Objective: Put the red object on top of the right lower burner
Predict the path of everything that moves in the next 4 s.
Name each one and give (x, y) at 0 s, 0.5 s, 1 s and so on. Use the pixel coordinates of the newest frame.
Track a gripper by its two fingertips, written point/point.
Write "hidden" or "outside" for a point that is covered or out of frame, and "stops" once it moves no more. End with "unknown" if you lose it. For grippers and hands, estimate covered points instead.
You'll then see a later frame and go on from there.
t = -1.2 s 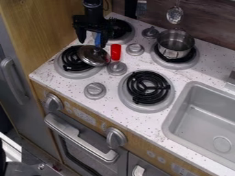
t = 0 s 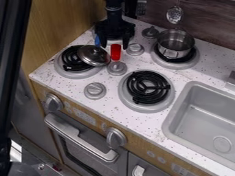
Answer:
red block: (116, 52) (114, 52) (113, 53) (110, 51) (106, 58) (114, 75) (129, 85) (139, 86) (141, 85)
black robot gripper: (104, 47)/(125, 49) (104, 52)/(122, 54) (105, 57)/(119, 59) (103, 57)/(117, 59) (99, 64)/(113, 67) (105, 80)/(120, 84) (120, 89)/(135, 95) (128, 91)/(146, 99) (127, 83)/(149, 94)

